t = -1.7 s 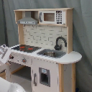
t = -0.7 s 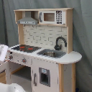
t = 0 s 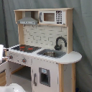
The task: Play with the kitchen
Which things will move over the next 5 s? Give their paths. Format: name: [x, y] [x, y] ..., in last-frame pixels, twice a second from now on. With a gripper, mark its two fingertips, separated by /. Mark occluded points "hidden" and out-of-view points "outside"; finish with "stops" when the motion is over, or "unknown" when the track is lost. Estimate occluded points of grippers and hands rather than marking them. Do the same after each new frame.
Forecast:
white robot gripper: [8, 50]/[7, 58] [4, 49]/[5, 57] [2, 49]/[3, 55] [0, 49]/[2, 54] [0, 49]/[4, 53] [3, 48]/[8, 53] [6, 47]/[11, 53] [9, 49]/[14, 54] [10, 50]/[16, 56] [11, 52]/[17, 58] [12, 54]/[19, 60]

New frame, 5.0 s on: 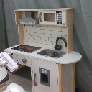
white robot gripper: [12, 54]/[19, 60] [14, 52]/[21, 58] [16, 50]/[22, 56] [18, 48]/[25, 54] [19, 45]/[26, 51] [19, 43]/[26, 48] [20, 41]/[27, 45] [21, 38]/[28, 41] [23, 34]/[30, 37] [24, 30]/[32, 32] [27, 26]/[34, 27]

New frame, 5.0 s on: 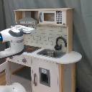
white robot gripper: [27, 26]/[34, 27] [31, 25]/[38, 26] [33, 23]/[41, 23] [35, 20]/[43, 21] [37, 19]/[44, 20] [39, 20]/[46, 20] [39, 19]/[45, 19] [39, 18]/[43, 19] [40, 19]/[41, 19] [40, 18]/[41, 19] [39, 19]/[40, 19]

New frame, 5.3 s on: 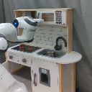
white robot gripper: [38, 19]/[39, 19] [37, 19]/[38, 19] [36, 19]/[37, 20] [35, 20]/[38, 20] [32, 19]/[37, 19] [27, 17]/[35, 17] [20, 14]/[28, 15] [13, 12]/[22, 14] [10, 11]/[19, 13] [12, 10]/[20, 13] [13, 9]/[21, 12]

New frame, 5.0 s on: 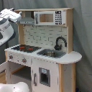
white robot gripper: [13, 9]/[21, 12] [13, 8]/[20, 13] [12, 8]/[20, 13] [13, 10]/[21, 16] [15, 11]/[22, 18] [17, 13]/[24, 21] [20, 13]/[26, 22] [24, 14]/[29, 23] [29, 15]/[33, 24] [31, 14]/[34, 24] [32, 14]/[34, 23]

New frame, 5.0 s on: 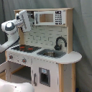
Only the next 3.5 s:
white toy microwave door: [50, 18] [50, 18] [50, 18] [50, 18] [50, 19] [50, 19] [51, 19] [52, 20]
white robot gripper: [32, 14]/[34, 23] [33, 15]/[34, 22] [34, 18]/[34, 21] [35, 18]/[35, 21] [36, 19]/[36, 21] [36, 19]/[36, 23] [37, 20]/[38, 25] [39, 21]/[39, 26]

